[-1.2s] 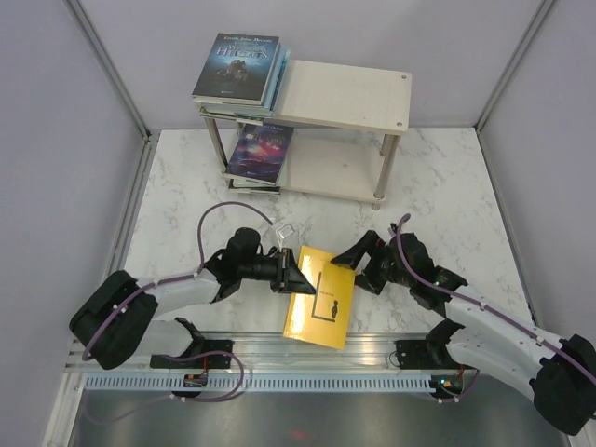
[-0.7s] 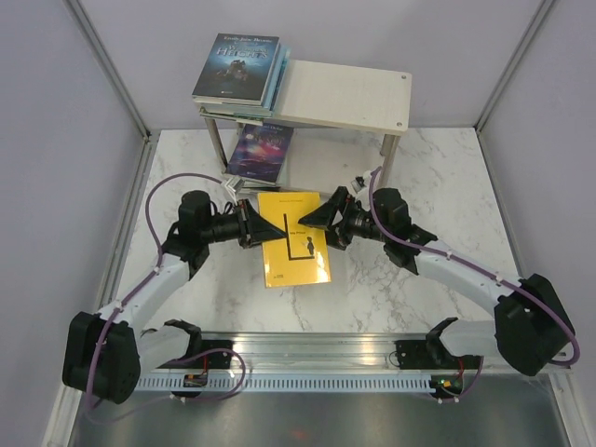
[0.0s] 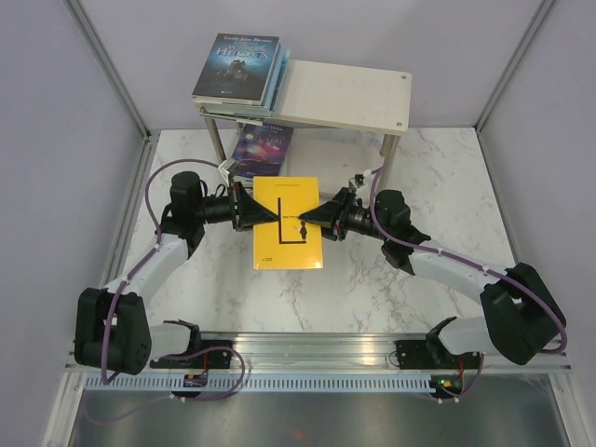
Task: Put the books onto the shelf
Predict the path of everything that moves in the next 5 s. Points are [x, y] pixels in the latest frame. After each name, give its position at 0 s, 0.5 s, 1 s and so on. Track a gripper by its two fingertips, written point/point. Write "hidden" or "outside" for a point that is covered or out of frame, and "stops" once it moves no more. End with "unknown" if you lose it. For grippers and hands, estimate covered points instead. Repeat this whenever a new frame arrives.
yellow book: [287, 223] [282, 212] [271, 191] [264, 171] [264, 164] [263, 157] stops
robot's left gripper: [278, 219]/[278, 218] [265, 204]/[270, 194] [220, 201]/[239, 188] [208, 221]/[232, 206] [181, 216]/[210, 199] [179, 220]/[208, 203] [181, 220]/[211, 204] [179, 220]/[210, 205] [165, 220]/[196, 204] [165, 217]/[196, 200] [172, 240]/[203, 231]
robot's right gripper: [300, 217]/[301, 223] [300, 213]/[300, 214] [288, 191]/[288, 192] [276, 162]/[277, 164] [274, 147]/[274, 149] [268, 133]/[278, 153] [300, 154]/[312, 174] [303, 177]/[318, 194] [290, 231]/[311, 231] [339, 209]/[370, 201] [352, 213]/[384, 210]

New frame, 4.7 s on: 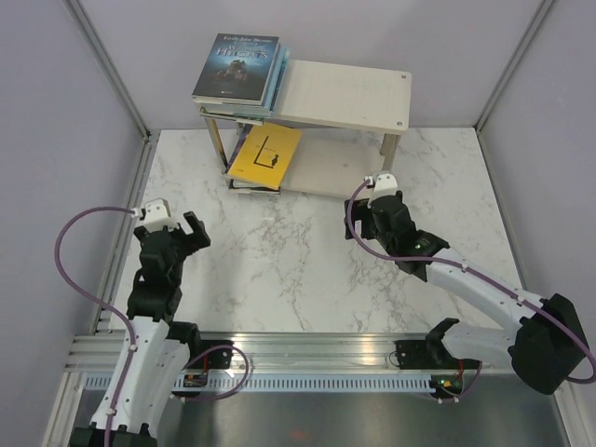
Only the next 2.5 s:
robot's left gripper: [168, 231]/[200, 221] [174, 244]/[205, 236] [180, 229]/[209, 221] [196, 214]/[224, 214] stops
robot's right gripper: [347, 219]/[378, 213] [357, 209]/[389, 208] [369, 208]/[403, 209] [372, 211]/[403, 206] [395, 233]/[425, 232] [402, 217]/[432, 217]

